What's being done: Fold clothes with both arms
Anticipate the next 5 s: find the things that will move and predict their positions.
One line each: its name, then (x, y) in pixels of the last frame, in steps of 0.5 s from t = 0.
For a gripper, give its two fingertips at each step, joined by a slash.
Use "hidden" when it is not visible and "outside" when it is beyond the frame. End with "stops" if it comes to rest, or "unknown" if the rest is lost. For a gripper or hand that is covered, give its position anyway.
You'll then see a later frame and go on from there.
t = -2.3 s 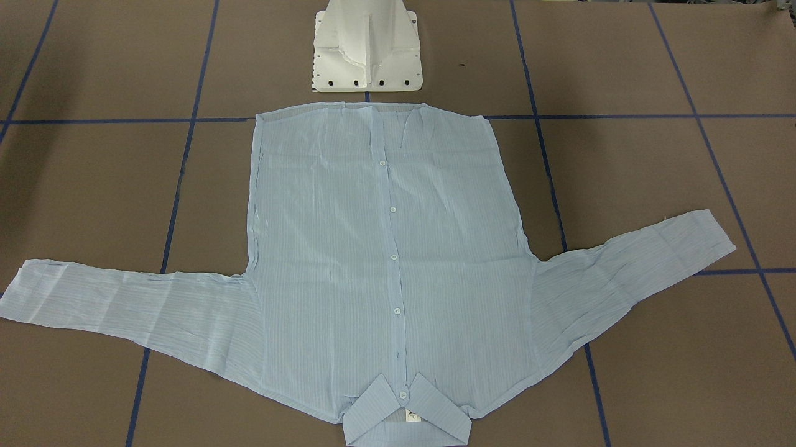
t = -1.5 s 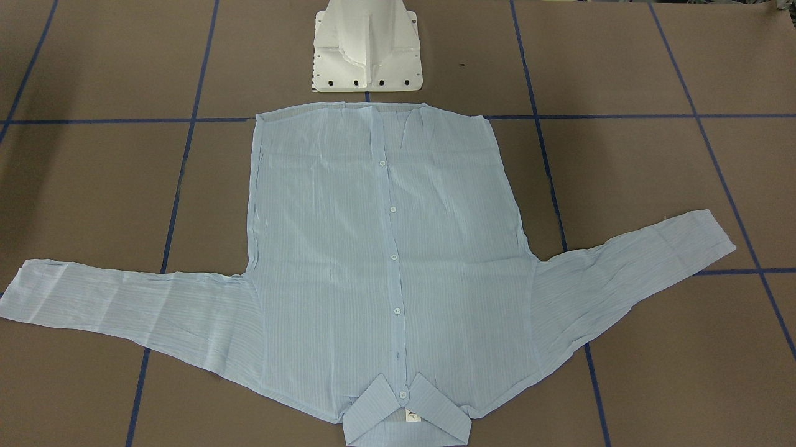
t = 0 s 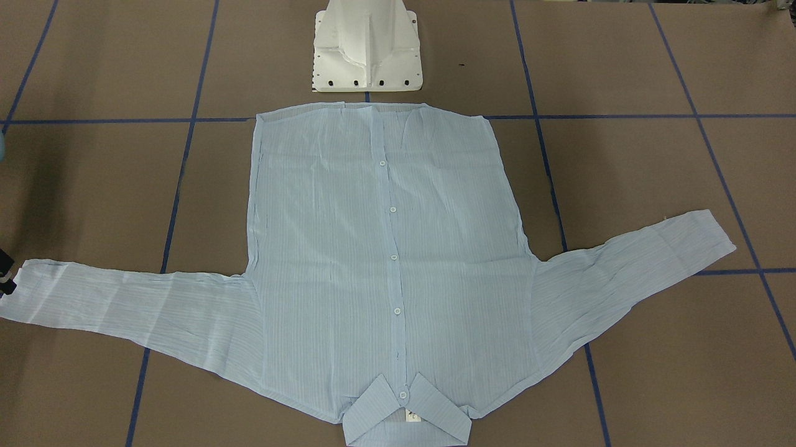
robot's right gripper: (11, 291)/outside (14, 296)/outside (17, 300)/outside (23, 305)/outside (16, 310)/(3, 312) (4, 310)/(4, 310) outside outside outside (3, 315)/outside (11, 312)/outside

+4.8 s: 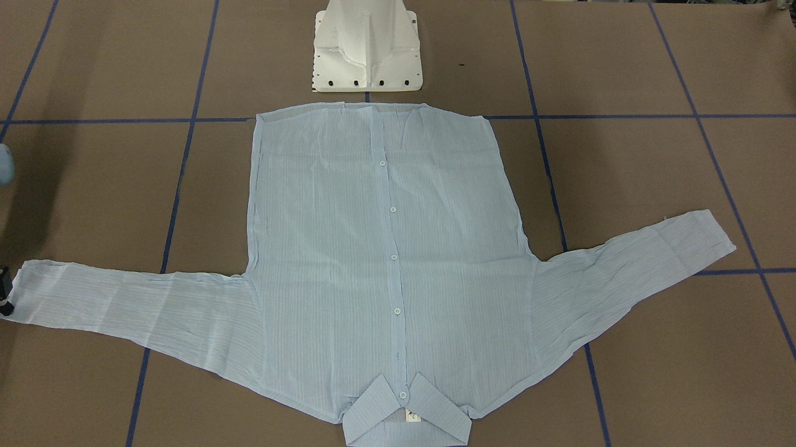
light blue button-up shirt: (383, 271) (383, 271) (385, 271) (392, 270) (399, 270) (407, 269) (414, 268) stops
robot's left gripper: outside outside outside outside outside outside outside outside outside outside outside/(759, 214)
robot's right gripper: (10, 313)/outside (5, 311)/outside (11, 312)/(11, 312) (37, 310)/(36, 311) (164, 301)/(163, 301) (307, 303)/(306, 302) (422, 298)/(421, 298) (475, 281)/(472, 281) (516, 275)/(476, 272) (449, 290)/(389, 286) (274, 297)/(209, 304)

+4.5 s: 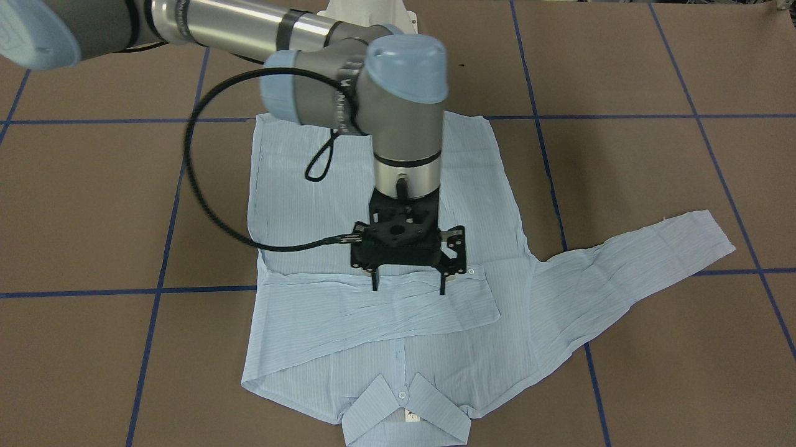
robot's left gripper: outside outside/(755, 214) (743, 223)/(719, 220) (722, 221)/(698, 217) (712, 216)/(687, 212) (713, 213)/(688, 210) (706, 214)/(694, 213) (706, 215)/(699, 215) (702, 215)/(701, 215) (694, 224)/(694, 224) (669, 267)/(669, 267)
robot's right gripper: (439, 291)/(378, 287) (262, 296)/(197, 304) (148, 272)/(81, 285) (134, 256)/(68, 270) (130, 253)/(64, 266) (128, 253)/(63, 266) stops

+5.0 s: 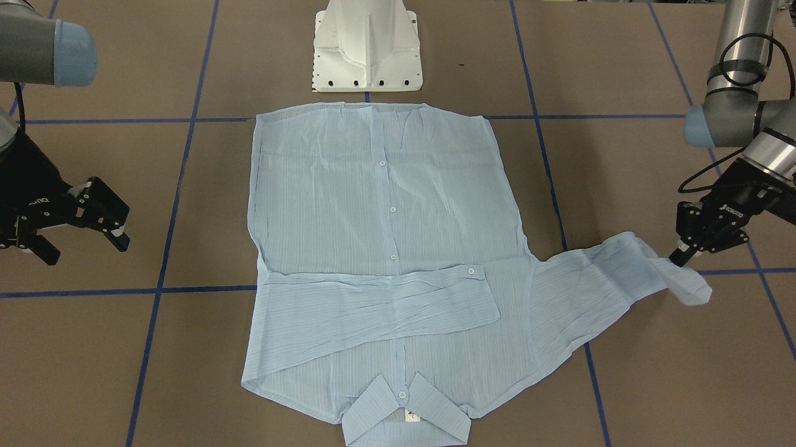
light blue button-up shirt: (414, 268) (407, 268) (399, 267) (392, 267) stops
robot's left gripper: (672, 264)/(672, 264) (568, 282)/(567, 282) (418, 260)/(418, 259) (347, 254)/(346, 254) (345, 247)/(316, 238) (415, 215)/(371, 199) (473, 165)/(433, 154) (491, 132)/(455, 128) (495, 125)/(460, 124) (490, 128)/(468, 128) (479, 129)/(479, 129)
robot's right gripper: (125, 247)/(60, 260) (125, 245)/(60, 258) (124, 245)/(59, 257) (124, 244)/(59, 256) (137, 242)/(75, 252) (212, 207)/(158, 213) (264, 156)/(218, 158) (270, 141)/(226, 143) stops

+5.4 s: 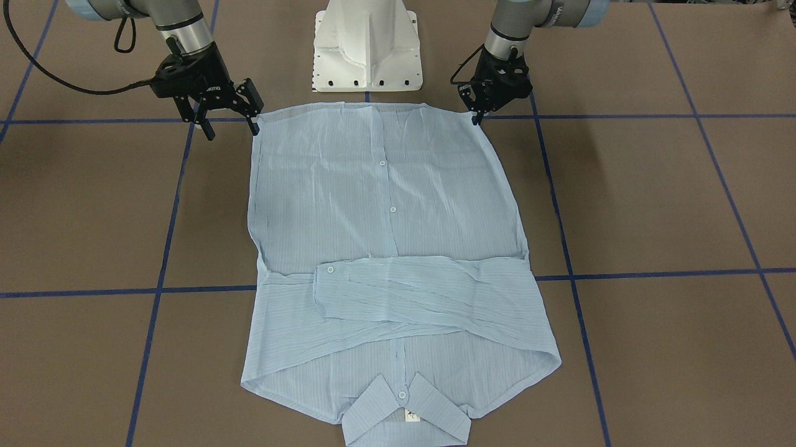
light blue button-up shirt: (392, 267) (392, 267) (392, 267) (392, 267) (392, 267) (389, 259) (383, 246) (379, 227) (376, 196) (377, 194) (381, 218)
robot's left gripper: (475, 124)/(475, 124) (471, 123)/(471, 123) (471, 124)/(471, 124) (474, 126)/(474, 126) (474, 127)/(474, 127) (474, 125)/(473, 125) (470, 117)/(470, 117) (464, 40)/(464, 40) (472, 14)/(472, 14) (489, 119)/(489, 119) (520, 188)/(519, 188)
robot's right gripper: (256, 135)/(215, 140) (259, 135)/(222, 138) (261, 132)/(236, 133) (265, 124)/(242, 125) (266, 118)/(250, 119) (259, 119)/(259, 119) (256, 109)/(256, 109) (233, 41)/(233, 41) (231, 25)/(231, 25) (227, 86)/(227, 86) (245, 201)/(244, 201)

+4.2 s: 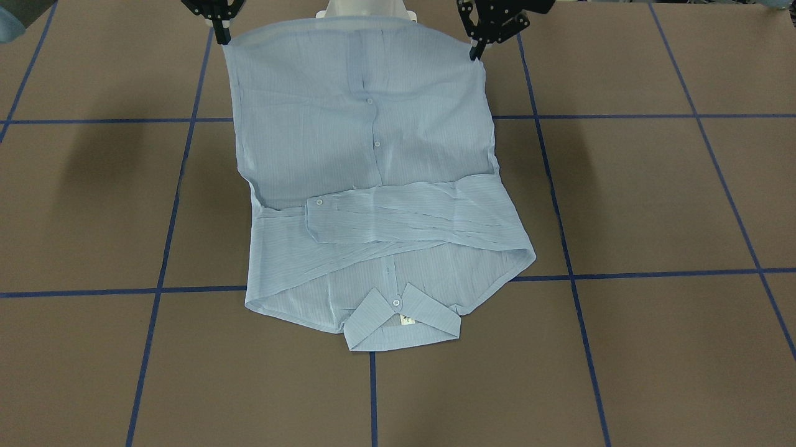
light blue button-up shirt: (374, 181) (379, 206) (384, 230) (388, 252) (389, 251) (391, 251) (391, 251) (391, 251) (391, 251) (393, 251) (414, 260)
robot's left gripper: (474, 59)/(474, 59) (511, 156)/(510, 156) (514, 222)/(513, 222) (522, 267)/(522, 267) (534, 274)/(523, 274) (561, 229)/(517, 223) (531, 185)/(493, 180) (509, 176)/(484, 173) (500, 172)/(478, 169) (488, 170)/(488, 170) (540, 205)/(540, 205)
robot's right gripper: (226, 45)/(226, 45) (235, 141)/(235, 141) (251, 243)/(251, 243) (253, 279)/(253, 279) (255, 283)/(243, 281) (269, 279)/(220, 274) (272, 275)/(220, 271) (273, 275)/(221, 271) (273, 275)/(220, 271) (273, 275)/(220, 271) (281, 266)/(229, 263)

